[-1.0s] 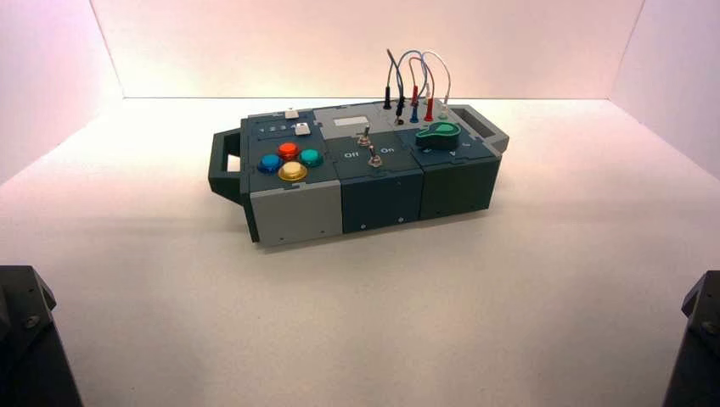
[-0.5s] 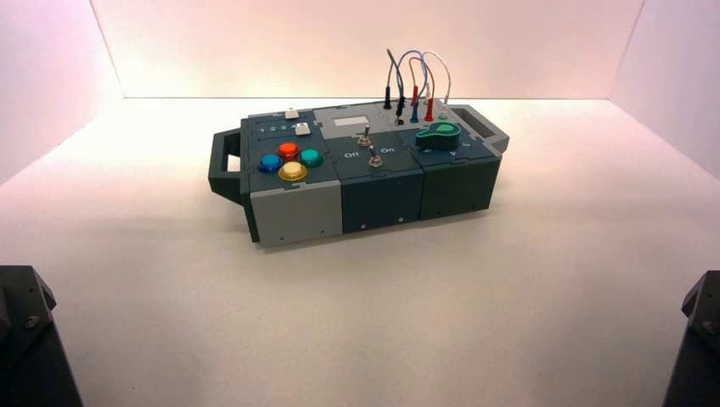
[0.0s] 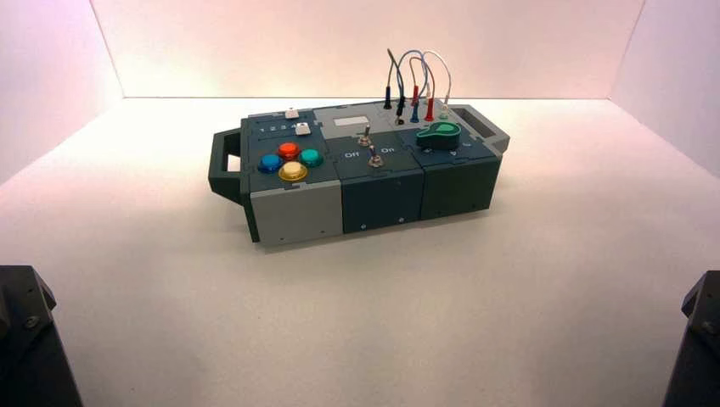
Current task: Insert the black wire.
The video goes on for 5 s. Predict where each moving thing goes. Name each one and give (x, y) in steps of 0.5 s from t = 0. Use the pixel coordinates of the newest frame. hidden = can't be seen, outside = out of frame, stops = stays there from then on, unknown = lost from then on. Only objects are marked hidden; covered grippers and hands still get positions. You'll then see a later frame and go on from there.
robot's left gripper: outside outside (187, 6) (199, 27) (203, 29) (204, 33) (203, 30) stops
robot's right gripper: outside outside (477, 12) (443, 59) (431, 67) (424, 79) (412, 82) (409, 89) stops

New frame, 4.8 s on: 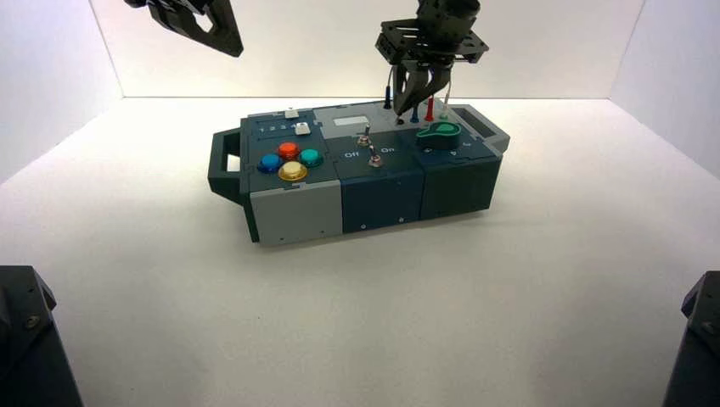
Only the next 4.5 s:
robot's left gripper: (202, 25) (202, 25) (202, 25) (202, 24) (202, 25) (202, 24) (201, 22) (198, 12) (196, 6) outside
robot's right gripper: (408, 96) (408, 85) (410, 90) (409, 96) (407, 99) (406, 109) (405, 110) (407, 95) (420, 50) (457, 11)

